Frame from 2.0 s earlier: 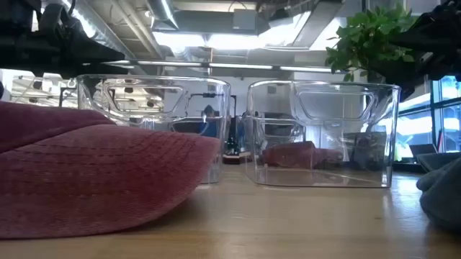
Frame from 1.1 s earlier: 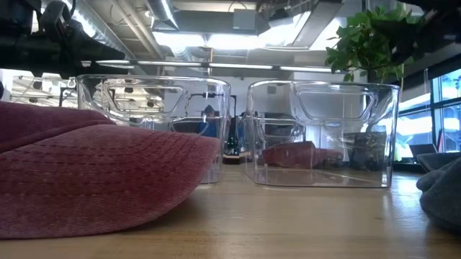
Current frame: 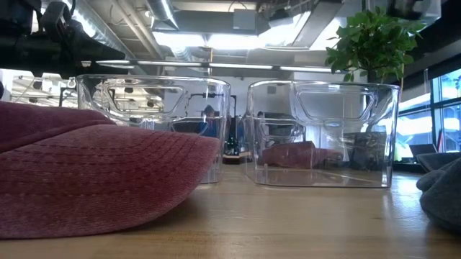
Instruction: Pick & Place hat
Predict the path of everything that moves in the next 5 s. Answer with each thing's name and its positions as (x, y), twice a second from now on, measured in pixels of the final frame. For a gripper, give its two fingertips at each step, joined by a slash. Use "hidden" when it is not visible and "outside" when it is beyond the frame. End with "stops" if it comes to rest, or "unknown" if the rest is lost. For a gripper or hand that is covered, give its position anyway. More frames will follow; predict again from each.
dark blue-grey cap: (445, 164) (445, 164) (445, 164) (443, 164) (442, 164) (436, 161) (418, 81) (383, 51) (345, 38) (313, 27) (298, 26)
robot's left gripper: (127, 77)/(125, 64) (127, 77)/(126, 64) (127, 78)/(126, 65) (127, 78)/(127, 65) (127, 78)/(127, 66) (128, 74)/(128, 59) (136, 26)/(135, 12) (198, 1)/outside (244, 10)/outside (251, 6)/outside (251, 3)/outside
robot's right gripper: outside/(385, 4) outside outside outside outside outside (413, 71)/(413, 71) (337, 25)/(337, 25) outside (289, 2)/(289, 2) (280, 0)/(280, 0)

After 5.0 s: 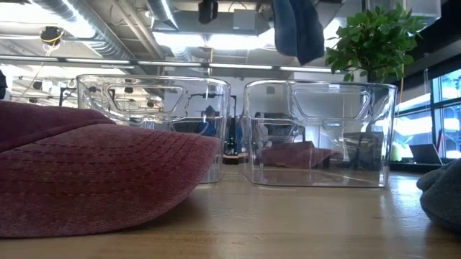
dark blue-grey cap: (298, 26) (290, 22) (288, 8) hidden hidden hidden (282, 11) (290, 46) (294, 80) (288, 106) (288, 109)
robot's left gripper: (251, 3)/outside outside outside outside outside outside outside (200, 11)/(201, 3) (200, 22)/(202, 15) stops
robot's right gripper: (280, 0)/(280, 0) outside outside outside outside outside outside outside (283, 51)/(284, 52) (277, 74)/(278, 75) (276, 76)/(277, 76)

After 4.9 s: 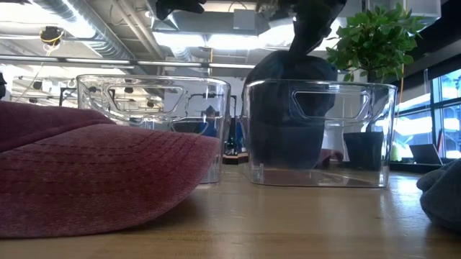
dark blue-grey cap: (288, 109) (287, 110) (285, 111) (284, 113) (284, 117) (284, 121) stops
robot's left gripper: (201, 25)/(203, 18) (201, 25)/(203, 18) (201, 25)/(203, 18) (201, 25)/(203, 18) (197, 29)/(199, 22) (193, 34)/(195, 27) (193, 34)/(195, 28) (193, 34)/(195, 28) (194, 33)/(196, 27) stops
robot's right gripper: (277, 76)/(277, 77) (270, 71)/(271, 72) (270, 71)/(270, 72) (269, 71)/(271, 71) (279, 34)/(282, 37) (323, 48)/(326, 51) (340, 90)/(351, 95) (344, 120)/(353, 126) (337, 129)/(351, 143) (336, 131)/(353, 149) (322, 143)/(335, 159)

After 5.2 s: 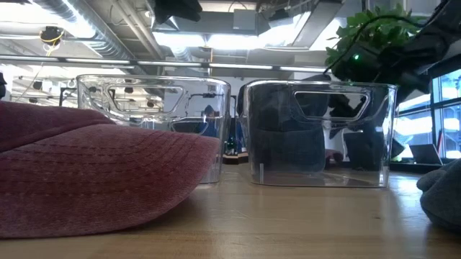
maroon cap: (300, 155) (300, 155) (300, 155) (296, 151) hidden (249, 61) (260, 23) hidden hidden hidden hidden
robot's left gripper: (197, 32)/(198, 25) (197, 32)/(197, 26) (197, 36)/(198, 31) (197, 37)/(198, 32) (197, 38)/(198, 32) (195, 42)/(199, 37) (191, 34)/(199, 20) outside outside outside outside
robot's right gripper: (320, 149)/(332, 165) (313, 155)/(324, 171) (305, 154)/(314, 169) (308, 158)/(310, 161) (298, 134)/(298, 134) (274, 72)/(274, 72) (283, 9)/(283, 9) outside outside outside outside

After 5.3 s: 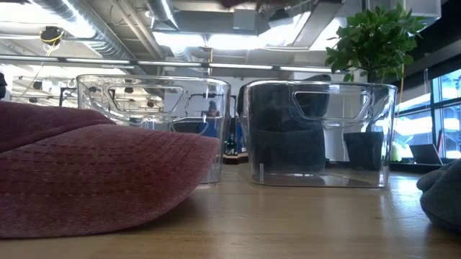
maroon cap: (241, 2) (210, 28) (183, 77) (184, 99) (189, 110) (189, 115) (189, 120) (189, 125) stops
dark grey cap: (444, 194) (444, 194) (444, 194) (444, 194) (444, 194) (444, 194) (444, 194) (444, 194) (444, 194) (443, 195) (448, 185)
robot's left gripper: outside outside (189, 39)/(189, 38) (191, 72)/(190, 72) (193, 80)/(191, 80) (195, 76)/(189, 76) (214, 27)/(213, 18) outside outside outside outside
robot's right gripper: outside outside/(320, 2) (323, 3)/(323, 17) (322, 7)/(322, 20) (322, 7)/(322, 20) (322, 7)/(322, 20) outside/(320, 12) outside outside/(387, 47) outside/(386, 201) (437, 227)/(415, 219)

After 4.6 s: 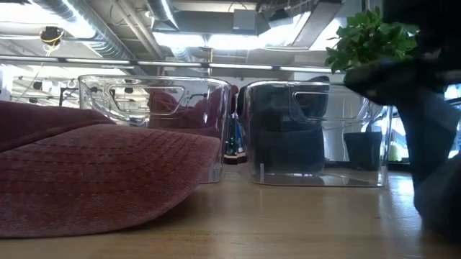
dark grey cap: (442, 196) (448, 165) (421, 69) (318, 17) (301, 30) (284, 59) (282, 86) (282, 95) (284, 102) stops
robot's right gripper: outside/(388, 206) (428, 221)/(421, 219) (405, 31)/(400, 35) outside outside (281, 26)/(281, 27) (272, 52)/(274, 52) (274, 66)/(276, 66) (269, 67)/(277, 66) (261, 33)/(272, 35) outside/(280, 0)

